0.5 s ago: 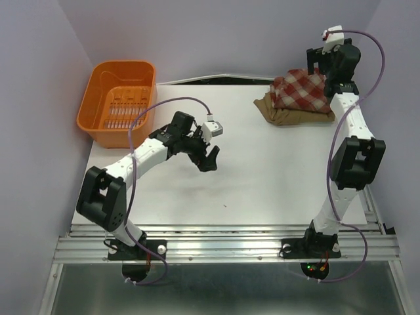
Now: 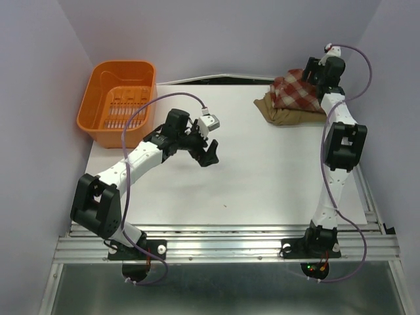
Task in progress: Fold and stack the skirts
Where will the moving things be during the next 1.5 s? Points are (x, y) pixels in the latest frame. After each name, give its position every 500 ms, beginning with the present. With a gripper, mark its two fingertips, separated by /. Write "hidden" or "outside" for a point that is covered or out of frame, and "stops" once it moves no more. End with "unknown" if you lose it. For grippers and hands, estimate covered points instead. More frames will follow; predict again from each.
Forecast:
robot's left gripper: (208, 146)/(218, 160) (203, 147)/(214, 160) (190, 125)/(204, 138) (177, 134)/(193, 147)
robot's right gripper: (306, 71)/(320, 73) (306, 83)/(322, 87) (312, 52)/(334, 52) (290, 151)/(308, 145)

